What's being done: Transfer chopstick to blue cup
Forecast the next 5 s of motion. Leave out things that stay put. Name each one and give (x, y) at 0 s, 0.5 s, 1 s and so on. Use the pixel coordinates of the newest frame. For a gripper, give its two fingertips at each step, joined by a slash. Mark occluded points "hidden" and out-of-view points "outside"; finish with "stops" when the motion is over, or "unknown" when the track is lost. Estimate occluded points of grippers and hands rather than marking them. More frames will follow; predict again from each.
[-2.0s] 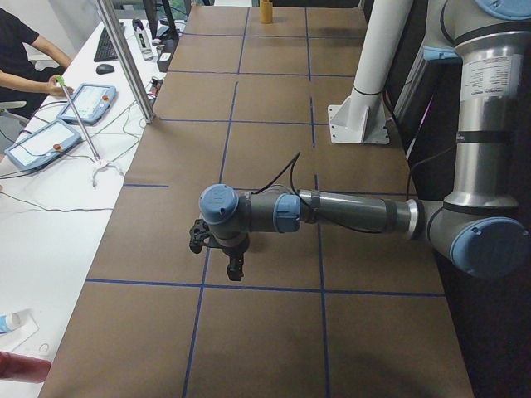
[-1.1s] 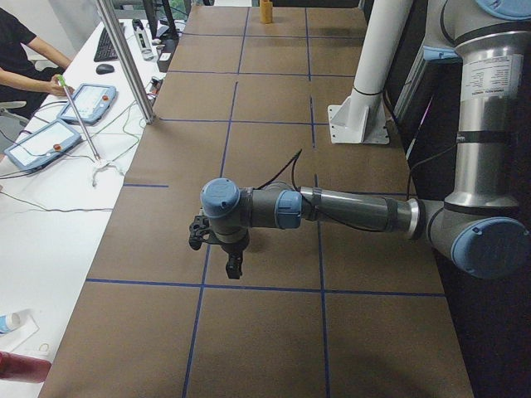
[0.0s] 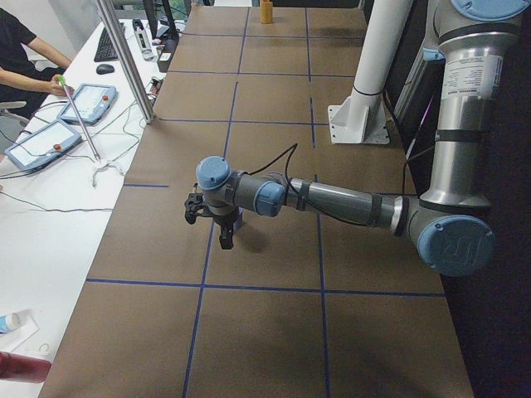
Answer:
blue cup: (235, 216) (235, 216) (235, 215) (227, 190) (227, 164) (245, 133) (256, 113) stops
robot's left gripper: (231, 246)/(234, 221) (231, 228)/(232, 206) (234, 229)/(236, 209) (230, 213)/(230, 211) (224, 162)/(224, 161) (246, 124)/(246, 123) (256, 114)/(256, 114) (256, 113)/(256, 112) (258, 115)/(258, 113) (255, 111)/(256, 101) (247, 115)/(248, 98)

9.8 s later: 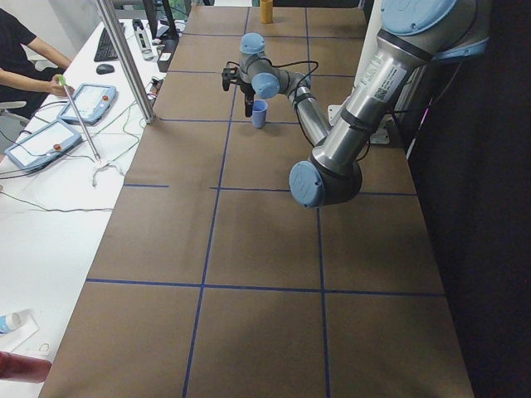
pink chopstick: hidden hidden hidden hidden (241, 56) hidden hidden hidden (252, 99) stops
robot's left gripper: (248, 116)/(249, 99) (247, 117)/(247, 100) (243, 120)/(243, 102) (230, 131)/(231, 113) (227, 136)/(229, 118) (227, 135)/(229, 118) (228, 135)/(229, 118) (227, 140)/(229, 123) (220, 175)/(227, 157) (211, 223)/(223, 202) (215, 266)/(228, 240)
robot's right gripper: outside outside outside (222, 19)/(222, 19) (240, 51)/(239, 51) (245, 63)/(244, 63) (248, 72)/(248, 72) (250, 71)/(247, 68) (243, 56)/(242, 49) (234, 28)/(234, 19) (245, 2)/outside

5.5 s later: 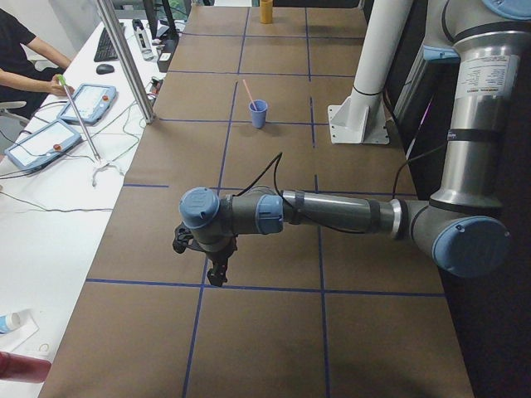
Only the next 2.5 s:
robot's left gripper: (225, 280)/(234, 251) (227, 280)/(235, 250) (238, 276)/(246, 247) (243, 279)/(248, 249) (239, 275)/(242, 246) (238, 277)/(242, 247)

